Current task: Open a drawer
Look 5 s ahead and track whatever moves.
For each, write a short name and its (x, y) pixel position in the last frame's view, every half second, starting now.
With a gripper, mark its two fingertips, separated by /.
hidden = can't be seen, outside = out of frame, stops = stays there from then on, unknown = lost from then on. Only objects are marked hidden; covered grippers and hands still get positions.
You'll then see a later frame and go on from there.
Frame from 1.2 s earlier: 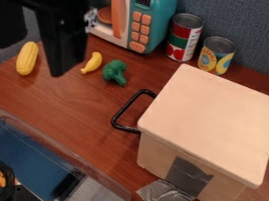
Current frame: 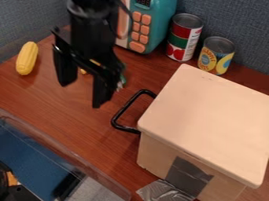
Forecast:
wooden drawer with red front: (194, 134) (194, 134) (194, 134) (194, 134) (194, 134) (192, 133) (176, 125) (157, 116) (148, 112) stops
black robot gripper: (65, 85)/(97, 107) (75, 97)/(105, 115) (84, 91)/(113, 107) (99, 96)/(126, 114) (103, 103)/(128, 120) (102, 109)/(123, 121) (99, 110)/(108, 116) (83, 103)/(90, 107) (76, 100)/(83, 104) (73, 97)/(80, 101) (69, 98)/(75, 103)

